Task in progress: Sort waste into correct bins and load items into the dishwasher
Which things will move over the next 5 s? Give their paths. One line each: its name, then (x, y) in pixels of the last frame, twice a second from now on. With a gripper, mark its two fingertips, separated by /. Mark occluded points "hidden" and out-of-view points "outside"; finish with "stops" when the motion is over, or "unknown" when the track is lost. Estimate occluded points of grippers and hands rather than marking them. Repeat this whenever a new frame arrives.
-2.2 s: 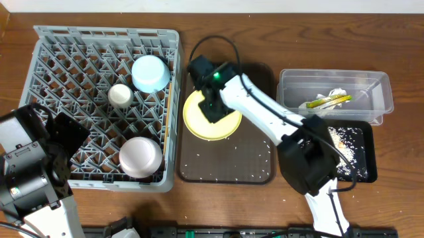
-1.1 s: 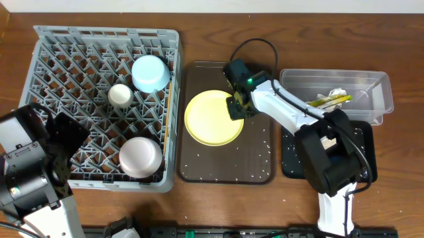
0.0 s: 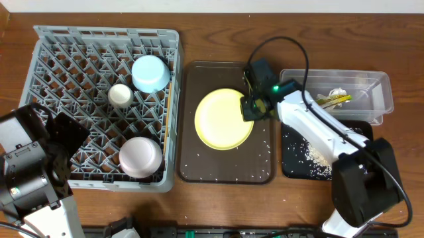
yellow plate: (224, 119) (228, 124) (228, 124) (230, 122) (231, 110) (207, 70) (162, 70) (148, 89) (157, 103) (152, 108) (152, 108)
robot's right gripper: (252, 111)/(252, 111) (251, 118)/(266, 116) (209, 112)/(221, 109) (200, 134)/(207, 131) (209, 126)/(209, 126) (200, 46)/(200, 46) (145, 70)/(145, 70) (135, 76)/(135, 76) (146, 88)/(146, 88) (133, 86)/(152, 93) (223, 78)/(252, 82)

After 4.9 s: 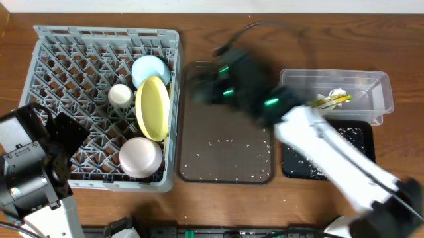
robot's right gripper: (189, 83)/(215, 86) (309, 76)/(345, 82) (317, 76)/(354, 82) (317, 76)/(354, 82) (334, 78)/(376, 82) (354, 106)/(415, 98) (326, 126)/(370, 122) (315, 131)/(352, 130) (312, 135)/(347, 135) stops

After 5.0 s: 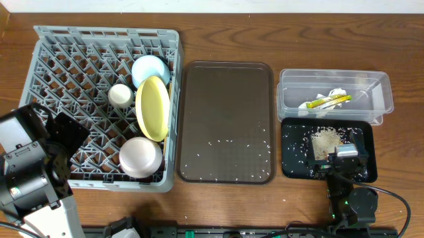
robot's left gripper: (42, 157)/(71, 125) (42, 157)/(71, 125) (47, 154)/(77, 123) (62, 158)/(101, 135) (81, 177)/(116, 158) (90, 130)/(122, 123) (103, 130)/(131, 124) (118, 137)/(147, 131) (124, 134)/(158, 136) stops

